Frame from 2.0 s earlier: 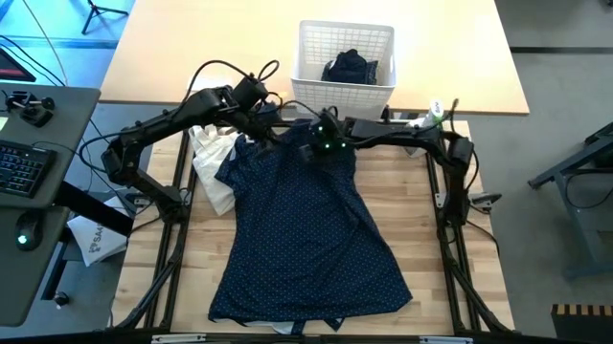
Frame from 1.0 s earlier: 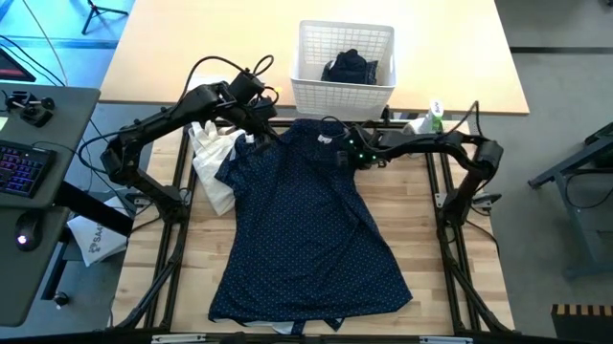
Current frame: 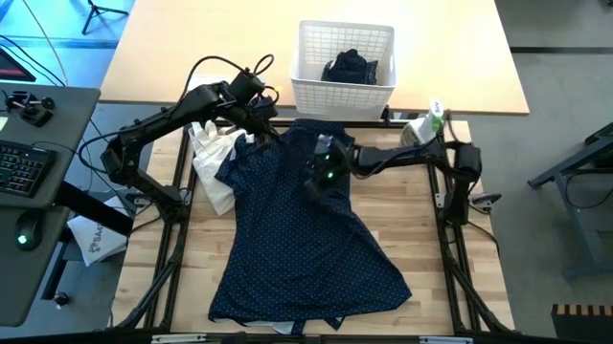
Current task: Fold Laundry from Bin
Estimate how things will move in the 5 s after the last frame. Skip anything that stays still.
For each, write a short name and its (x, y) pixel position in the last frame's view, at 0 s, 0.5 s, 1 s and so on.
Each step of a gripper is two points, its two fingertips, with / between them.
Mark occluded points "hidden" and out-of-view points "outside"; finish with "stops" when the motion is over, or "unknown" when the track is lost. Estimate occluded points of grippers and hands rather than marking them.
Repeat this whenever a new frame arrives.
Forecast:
robot's left gripper: (278, 137)/(278, 137) (280, 139)/(280, 139) (282, 142)/(282, 142) (284, 146)/(284, 146) (284, 146)/(284, 146) (278, 147)/(278, 147) (279, 150)/(279, 150) (323, 166)/(325, 171) (323, 179)/(326, 183) (312, 179)/(312, 179) (306, 180)/(306, 180)
robot's right gripper: (295, 196)/(298, 193) (321, 162)/(326, 158) (317, 184)/(324, 180) (335, 173)/(345, 173) (320, 175)/(321, 174) (294, 192)/(295, 191) (315, 185)/(319, 179) (364, 181)/(370, 174) (374, 201)/(379, 192) stops

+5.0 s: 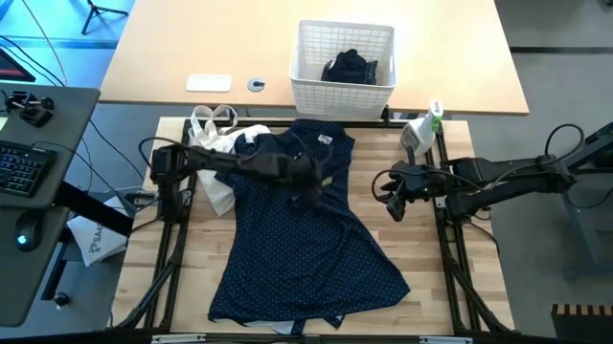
robot's left gripper: (306, 180)/(306, 180) (314, 179)/(316, 186) (304, 179)/(304, 179) (282, 177)/(282, 177) (264, 192)/(270, 196) (292, 165)/(298, 168) (296, 164)/(303, 168) (303, 174)/(304, 174) (327, 139)/(327, 139) (293, 125)/(293, 125) (288, 124)/(288, 124)
robot's right gripper: (376, 198)/(381, 189) (375, 198)/(380, 189) (375, 198)/(380, 189) (375, 199)/(380, 190) (375, 199)/(380, 190) (373, 197)/(377, 188) (371, 197)/(376, 188) (372, 197)/(376, 188) (372, 201)/(376, 192) (376, 219)/(381, 211) (391, 263)/(401, 257)

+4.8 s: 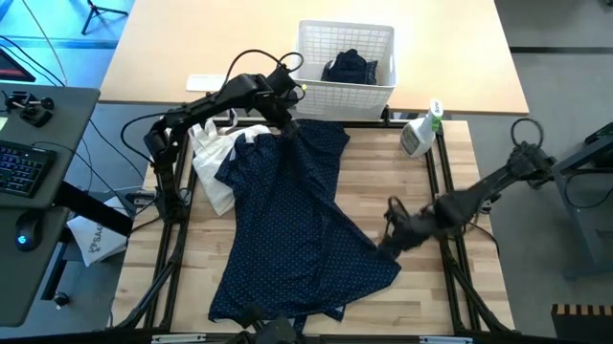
navy polka-dot shirt: (293, 229) (293, 229) (292, 229) (311, 228) (317, 227) (315, 226) (315, 226) (315, 226) (315, 226) (311, 226) (301, 224)
robot's left gripper: (288, 124)/(288, 124) (289, 124)/(289, 124) (308, 126)/(308, 126) (363, 114)/(363, 114) (342, 103)/(342, 103) (348, 148)/(351, 152) (347, 178)/(349, 186) (349, 181)/(347, 189) (346, 180)/(345, 182) (342, 159)/(342, 159) (293, 162)/(293, 162)
robot's right gripper: (381, 247)/(389, 240) (391, 274)/(400, 268) (385, 290)/(386, 290) (433, 310)/(433, 310) (433, 313)/(433, 313) (406, 304)/(406, 304) (400, 295)/(400, 295) (399, 294)/(399, 294) (402, 296)/(402, 296) (397, 292)/(397, 292) (370, 308)/(370, 308)

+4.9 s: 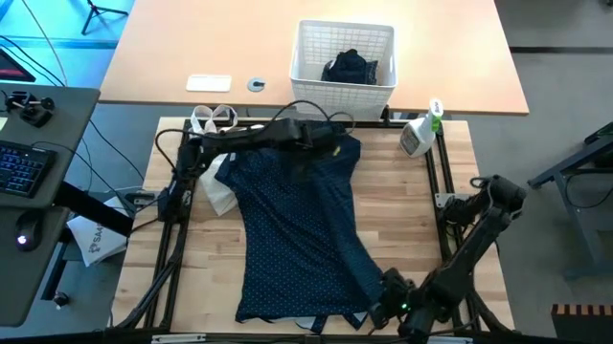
robot's left gripper: (303, 154)/(303, 154) (264, 186)/(264, 188) (304, 151)/(308, 159) (306, 148)/(311, 156) (316, 149)/(316, 150) (301, 111)/(301, 111) (298, 115)/(298, 115) (300, 118)/(300, 118) (307, 123)/(307, 123) (325, 103)/(325, 103) (341, 92)/(341, 92)
robot's right gripper: (373, 304)/(373, 304) (371, 305)/(371, 305) (375, 306)/(375, 306) (372, 312)/(372, 312) (371, 314)/(371, 314) (369, 312)/(369, 312) (351, 302)/(351, 302) (340, 278)/(350, 274) (355, 281)/(356, 281) (387, 277)/(387, 277) (430, 282)/(430, 282)

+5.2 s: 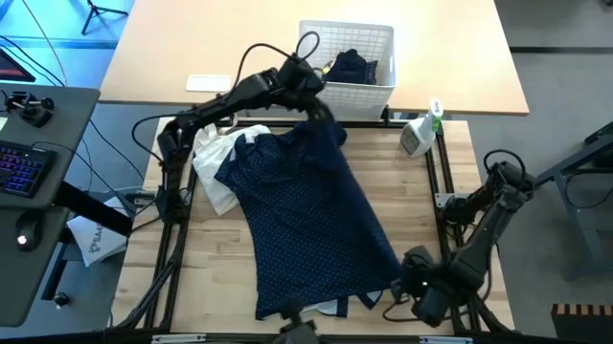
navy polka-dot shirt: (307, 220) (298, 220) (296, 221) stops
robot's left gripper: (325, 104)/(325, 104) (281, 129)/(281, 129) (267, 149)/(267, 149) (276, 143)/(276, 143) (266, 135)/(266, 135) (259, 146)/(259, 146) (249, 147)/(251, 150) (297, 123)/(300, 132) (301, 144)/(304, 152) (300, 131)/(300, 131) (277, 118)/(277, 118)
robot's right gripper: (411, 285)/(411, 285) (354, 293)/(354, 293) (349, 307)/(349, 307) (362, 312)/(362, 312) (350, 306)/(350, 306) (328, 288)/(328, 288) (324, 304)/(328, 301) (337, 290)/(346, 286) (335, 287)/(345, 284) (338, 289)/(348, 285) (333, 289)/(343, 286)

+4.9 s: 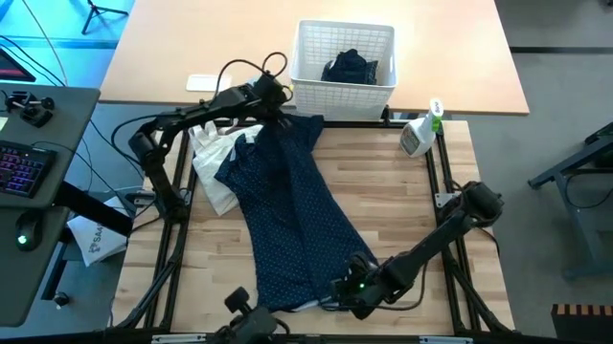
navy polka-dot shirt: (292, 219) (292, 217) (307, 236) (316, 242) (317, 243) (317, 243) (317, 243) (317, 243) (317, 243) (313, 236) (315, 234)
robot's left gripper: (280, 115)/(280, 115) (275, 123)/(275, 123) (288, 137)/(288, 137) (301, 135)/(306, 141) (318, 145)/(322, 150) (320, 140)/(320, 140) (320, 141)/(324, 146) (324, 145)/(325, 146) (309, 140)/(309, 140) (311, 128)/(311, 128) (312, 117)/(312, 118)
robot's right gripper: (334, 287)/(344, 284) (337, 265)/(343, 265) (367, 297)/(368, 297) (377, 306)/(377, 306) (356, 281)/(356, 281) (377, 300)/(377, 300) (384, 312)/(384, 312) (376, 307)/(376, 307) (378, 307)/(378, 307) (358, 284)/(358, 284) (377, 278)/(377, 278)

